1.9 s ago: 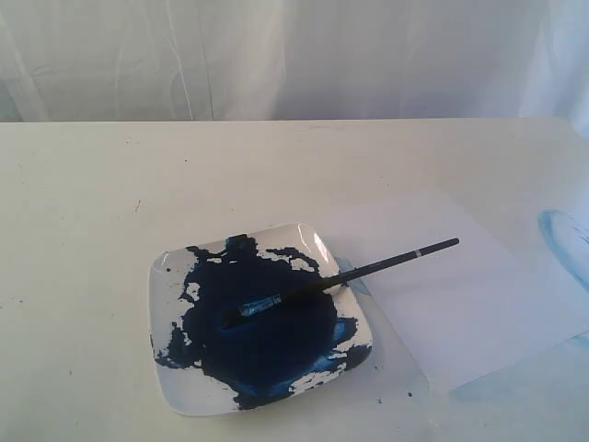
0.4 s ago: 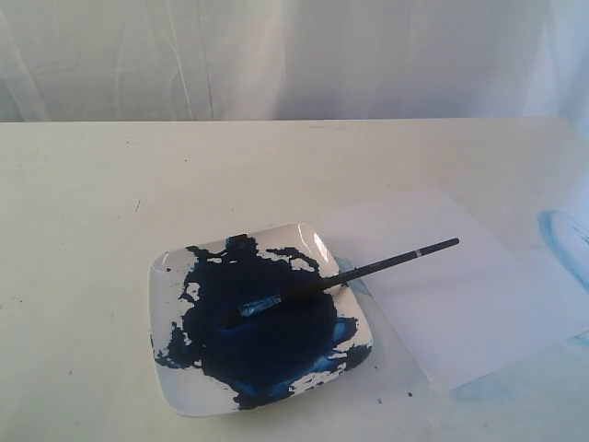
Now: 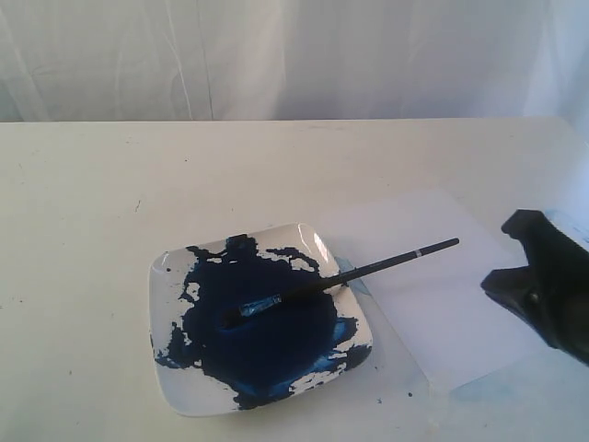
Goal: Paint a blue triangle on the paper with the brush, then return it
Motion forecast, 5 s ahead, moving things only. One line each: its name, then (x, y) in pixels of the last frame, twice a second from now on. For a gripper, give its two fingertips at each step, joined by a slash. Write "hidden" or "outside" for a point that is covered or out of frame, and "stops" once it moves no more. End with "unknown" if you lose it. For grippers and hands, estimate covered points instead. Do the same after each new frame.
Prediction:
black paintbrush: (340, 280) (340, 280) (340, 280) (340, 280) (340, 280) (340, 280) (340, 280) (340, 279) (341, 209) (282, 137) (243, 150)
robot's right gripper: (489, 284)/(489, 284) (410, 272)/(410, 272) (369, 250)/(393, 279) (367, 250)/(385, 281) (359, 248)/(375, 280) (367, 240)/(382, 272) (368, 250)/(382, 281) (371, 258)/(376, 268) (364, 208)/(369, 217) (285, 21)/(297, 25) (231, 136)/(241, 135)

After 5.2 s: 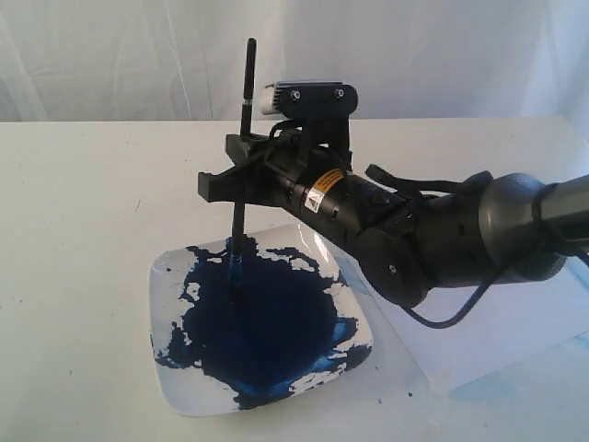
black paintbrush: (243, 169) (246, 116) (261, 154) (268, 166) (271, 134) (277, 108) (288, 92) (294, 64) (279, 62) (268, 110) (271, 134)
robot's right gripper: (228, 143)/(238, 142) (229, 12)/(242, 10) (244, 148)/(254, 144) (244, 122)/(255, 118) (253, 82)/(265, 79) (265, 49)/(278, 48) (253, 25)/(266, 24) outside outside (235, 75)/(241, 70) (244, 112)/(249, 107)

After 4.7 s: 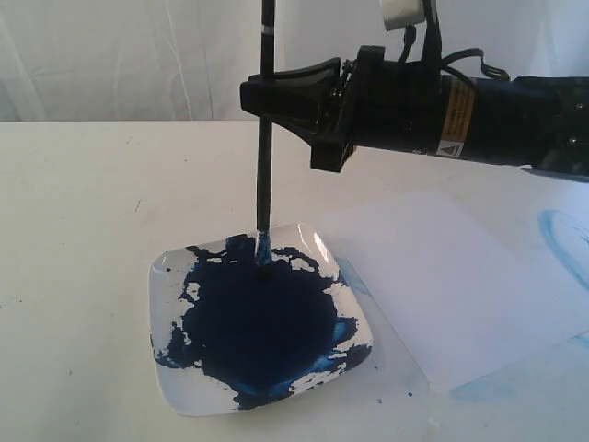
black paintbrush: (266, 131) (275, 136) (283, 144) (288, 152) (293, 131) (322, 94) (431, 27) (489, 55) (470, 95) (469, 108) (470, 109)
robot's left gripper: outside outside (109, 341)/(112, 342) (111, 355)/(114, 356) (111, 355)/(114, 356) (124, 335)/(126, 336) (280, 274)/(282, 275) (441, 269)/(444, 271) (421, 309)/(424, 311) (431, 311)/(433, 313) (412, 314)/(415, 316)
robot's right gripper: (236, 93)/(241, 88) (249, 114)/(256, 110) (263, 125)/(270, 120) (266, 132)/(272, 127) (266, 138)/(273, 133) (284, 56)/(292, 52) outside (481, 5)/(488, 4) (469, 46)/(475, 45) (463, 68)/(469, 66) (465, 70)/(470, 69)

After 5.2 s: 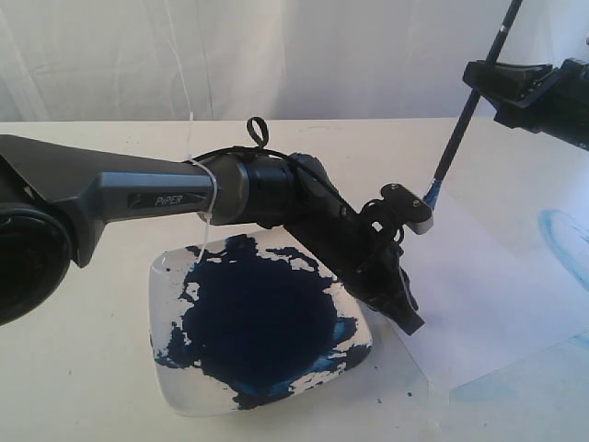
black paintbrush: (470, 108) (458, 115) (455, 128) (465, 125) (475, 122) (467, 122) (430, 125) (424, 129) (447, 130) (487, 124) (517, 110)
robot's left gripper: (412, 314)/(414, 316) (410, 320)/(412, 322) (410, 320)/(412, 322) (410, 320)/(412, 322) (410, 320)/(412, 322) (410, 320)/(412, 322) (410, 320)/(412, 322) (410, 320)/(412, 322) (410, 320)/(412, 322) (410, 320)/(412, 322) (413, 293)/(415, 295)
robot's right gripper: (464, 70)/(470, 69) (448, 89)/(453, 88) (447, 100)/(452, 99) (425, 101)/(431, 99) (449, 98)/(455, 96) (447, 98)/(453, 96) (412, 100)/(418, 98) (412, 107)/(417, 104) (433, 107)/(439, 105) (484, 99)/(491, 97) (494, 78)/(500, 76)

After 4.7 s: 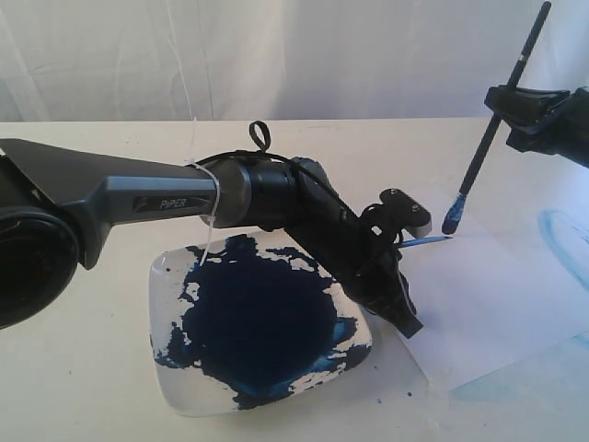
black paintbrush: (495, 120) (531, 104) (567, 88) (587, 82) (587, 81) (558, 84) (504, 105) (488, 113) (472, 121) (470, 129) (468, 132)
robot's left gripper: (410, 320)/(412, 322) (414, 231)/(417, 233) (370, 241)/(372, 243) (355, 233)/(357, 235) (341, 199)/(343, 200) (322, 200)/(323, 202) (347, 201)/(348, 202) (350, 215)/(352, 216) (362, 215)/(363, 217) (358, 228)/(360, 229) (356, 230)/(358, 231)
robot's right gripper: (487, 94)/(494, 92) (508, 32)/(515, 29) outside outside outside (584, 2)/outside (517, 65)/(527, 70) (492, 90)/(501, 95) (473, 92)/(482, 95) (473, 93)/(482, 97) (468, 105)/(477, 109)

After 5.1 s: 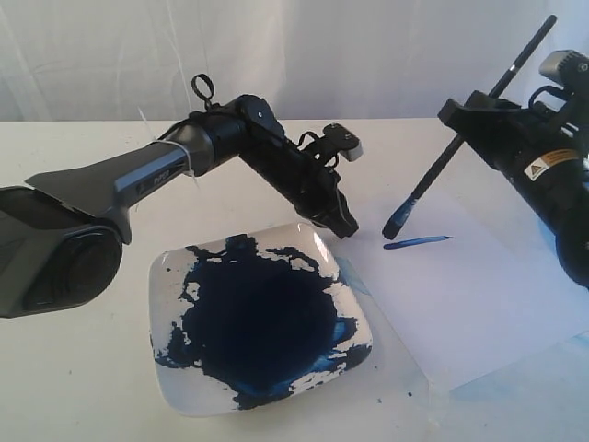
black paintbrush: (468, 128) (460, 141) (461, 149) (477, 160) (494, 169) (499, 173) (499, 174) (509, 175) (530, 140) (553, 114) (566, 105)
robot's left gripper: (355, 231)/(357, 232) (355, 233)/(356, 234) (355, 233)/(356, 234) (355, 233)/(356, 234) (355, 233)/(356, 234) (355, 233)/(356, 234) (355, 233)/(356, 234) (355, 233)/(356, 235) (358, 219)/(359, 221) (368, 169)/(370, 170) (379, 173)/(381, 174)
robot's right gripper: (469, 101)/(477, 104) (461, 112)/(470, 115) (459, 125)/(468, 128) (479, 132)/(489, 134) (493, 136)/(504, 138) (497, 143)/(507, 144) (496, 144)/(507, 145) (506, 141)/(517, 142) (532, 93)/(544, 95) (558, 51)/(571, 53) (570, 39)/(584, 40)

